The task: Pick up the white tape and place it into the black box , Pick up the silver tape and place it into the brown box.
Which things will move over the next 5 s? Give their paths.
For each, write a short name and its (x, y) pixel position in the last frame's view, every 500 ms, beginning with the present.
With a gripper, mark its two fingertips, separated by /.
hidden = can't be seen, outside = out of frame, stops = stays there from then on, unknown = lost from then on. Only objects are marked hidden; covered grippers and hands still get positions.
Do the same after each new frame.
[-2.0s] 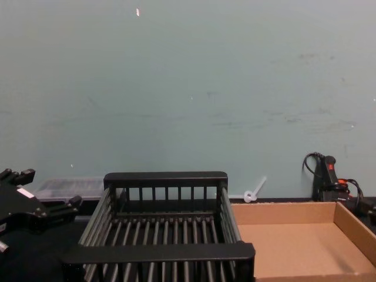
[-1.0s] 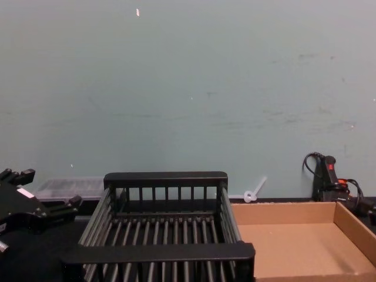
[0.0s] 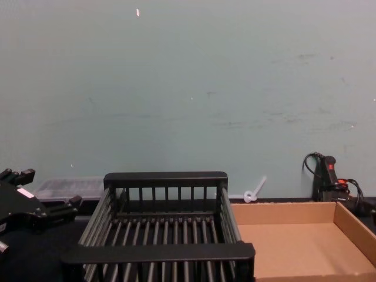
robot's right gripper: (365, 199)/outside (369, 205)/outside (373, 234)/outside (368, 265)/outside outside outside outside outside stops

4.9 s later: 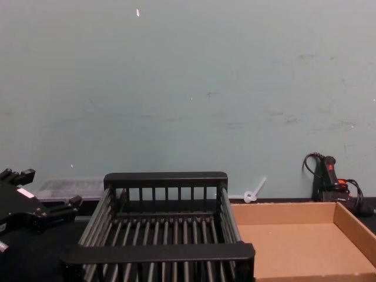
white tape roll: hidden hidden hidden hidden hidden hidden hidden (353, 270) (325, 235) (292, 209) (250, 200)
robot's right gripper: outside outside outside outside outside outside outside (375, 246)/outside (347, 210)/(351, 208) (304, 185)/(308, 183) (260, 173)/(263, 171)

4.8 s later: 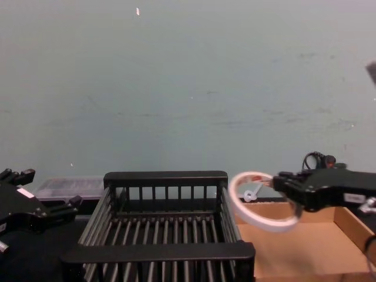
white tape roll: (266, 202) (226, 199) (195, 201) (192, 221) (189, 242) (187, 254) stops
robot's right gripper: (276, 177)/(280, 175) (236, 171)/(240, 169) (202, 174)/(206, 172) (198, 176)/(202, 173) (195, 177)/(203, 172) (187, 181)/(209, 168) (187, 182)/(217, 164) (214, 174)/(245, 156) (265, 191)/(295, 169) (287, 227)/(316, 202) (291, 277)/(318, 246)

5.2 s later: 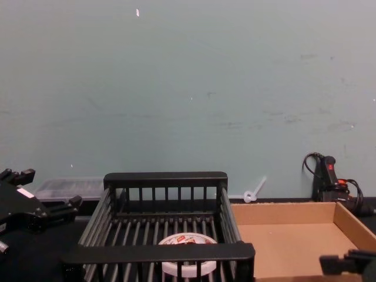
robot's right gripper: outside/(320, 260) outside outside outside outside outside outside outside outside outside outside

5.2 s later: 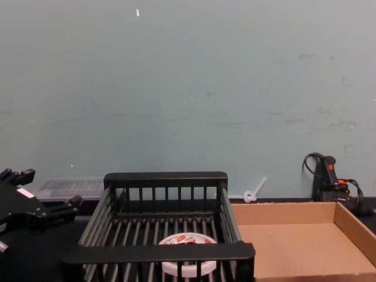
silver tape roll: hidden hidden (317, 245) (313, 236) (312, 237) (316, 257) stops
robot's right gripper: outside outside (321, 232)/(326, 228) (316, 215)/(322, 212) (314, 212)/(320, 210) (310, 214)/(321, 209) (301, 218)/(328, 206) (306, 208)/(341, 194) (341, 197)/outside (353, 209)/outside (352, 209)/outside

